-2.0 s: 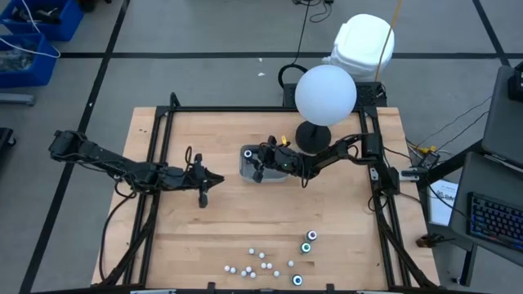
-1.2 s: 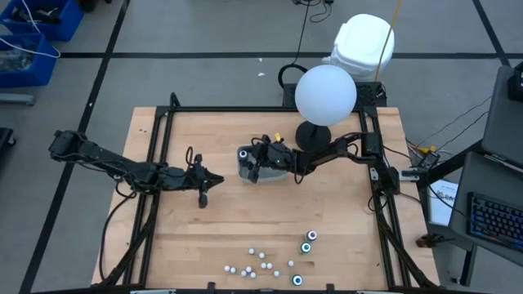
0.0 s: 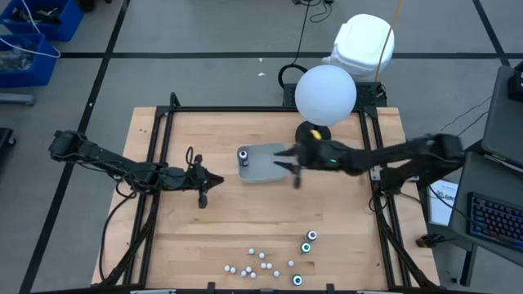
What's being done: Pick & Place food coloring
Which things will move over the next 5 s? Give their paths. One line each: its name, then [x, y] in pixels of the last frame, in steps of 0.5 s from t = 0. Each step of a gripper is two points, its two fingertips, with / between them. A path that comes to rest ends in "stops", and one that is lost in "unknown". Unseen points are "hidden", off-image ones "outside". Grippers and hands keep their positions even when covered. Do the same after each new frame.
robot's left gripper: [225, 179]/[225, 181] [226, 178]/[226, 180] [226, 172]/[226, 174] [217, 174]/[218, 177] [204, 161]/[204, 164] [201, 168]/[201, 170] stops
robot's right gripper: [274, 160]/[274, 154] [312, 162]/[312, 162] [314, 168]/[314, 168] [318, 168]/[318, 167] [323, 165]/[323, 165] [325, 169]/[325, 169] [324, 170]/[324, 170] [324, 170]/[324, 170] [321, 193]/[321, 193] [326, 223]/[324, 211] [325, 244]/[321, 229]

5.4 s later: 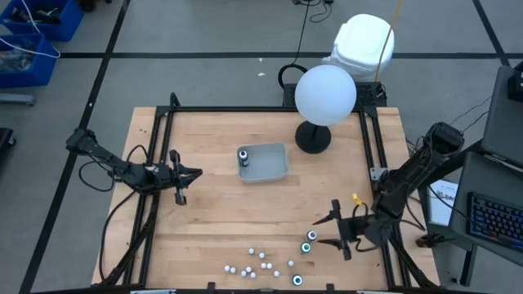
purple food coloring bottle: [311, 236] [311, 236] [311, 236] [311, 236] [311, 236] [311, 235] [310, 235] [306, 230] [297, 217] [284, 195] [264, 176]
robot's right gripper: [316, 241]/[313, 226] [314, 243]/[310, 228] [312, 244]/[309, 229] [312, 242]/[309, 231] [312, 241]/[309, 231] [311, 240]/[310, 230] [311, 239]/[310, 231] [308, 236]/[307, 229] [301, 216]/[301, 209] [290, 196]/[289, 189] [266, 174]/[266, 168]

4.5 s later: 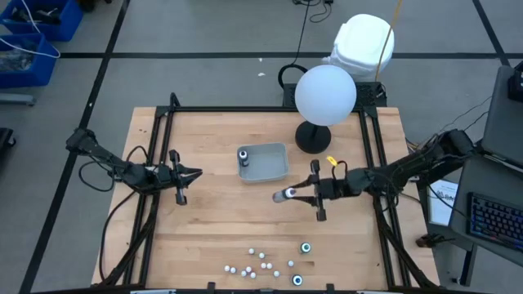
purple food coloring bottle: [284, 195] [264, 176] [253, 162] [251, 159] [250, 161] [249, 162] [248, 164] [248, 165] stops
robot's right gripper: [290, 196]/[289, 189] [266, 174]/[266, 168] [254, 158]/[255, 152] [249, 160]/[251, 155] [249, 162]/[251, 156] [249, 162]/[250, 156] [247, 163]/[249, 157] [246, 164]/[247, 159] [245, 164]/[247, 159] [245, 167]/[246, 161] [243, 167]/[245, 162]

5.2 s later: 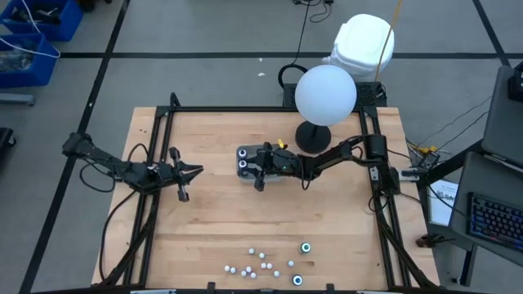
robot's left gripper: [204, 167]/[205, 169] [204, 167]/[205, 169] [205, 168]/[205, 170] [212, 187]/[212, 188] [222, 194]/[222, 194] [237, 194]/[237, 195] [245, 188]/[245, 188] [245, 183]/[245, 184] [244, 182]/[244, 183] [243, 181]/[243, 181] [245, 186]/[245, 186]
robot's right gripper: [243, 167]/[245, 162] [242, 169]/[245, 160] [244, 168]/[247, 157] [265, 153]/[267, 146] [278, 144]/[278, 143] [283, 138]/[283, 138] [283, 140]/[283, 140] [280, 144]/[280, 144] [279, 148]/[279, 148] stops

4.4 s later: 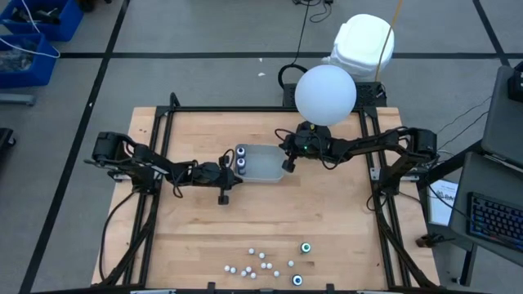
robot's left gripper: [243, 180]/[243, 181] [245, 185]/[245, 185] [245, 191]/[245, 192] [227, 183]/[227, 184] [226, 168]/[226, 169] [231, 173]/[231, 173] [232, 176]/[232, 177] [232, 175]/[232, 175] [229, 175]/[229, 176] [223, 176]/[223, 176] [223, 177]/[223, 177]
robot's right gripper: [279, 150]/[279, 150] [277, 150]/[277, 150] [277, 149]/[277, 149] [295, 158]/[295, 158] [291, 164]/[291, 164] [284, 162]/[284, 162] [281, 160]/[281, 160] [281, 160]/[281, 160] [290, 163]/[290, 163] [304, 174]/[304, 174] [315, 206]/[315, 203]

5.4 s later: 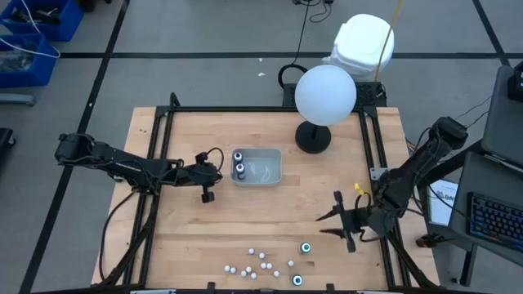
green food coloring bottle: [305, 248] [305, 248] [305, 248] [305, 248] [305, 248] [305, 248] [305, 248] [302, 241] [297, 232] [281, 212] [262, 180]
robot's right gripper: [318, 231]/[316, 222] [317, 242]/[311, 222] [310, 256]/[303, 236] [308, 256]/[301, 236] [306, 257]/[300, 238] [305, 256]/[299, 241] [304, 257]/[299, 244] [303, 253]/[300, 246] [297, 238]/[295, 231] [277, 215]/[276, 208] [258, 178]/[258, 171]

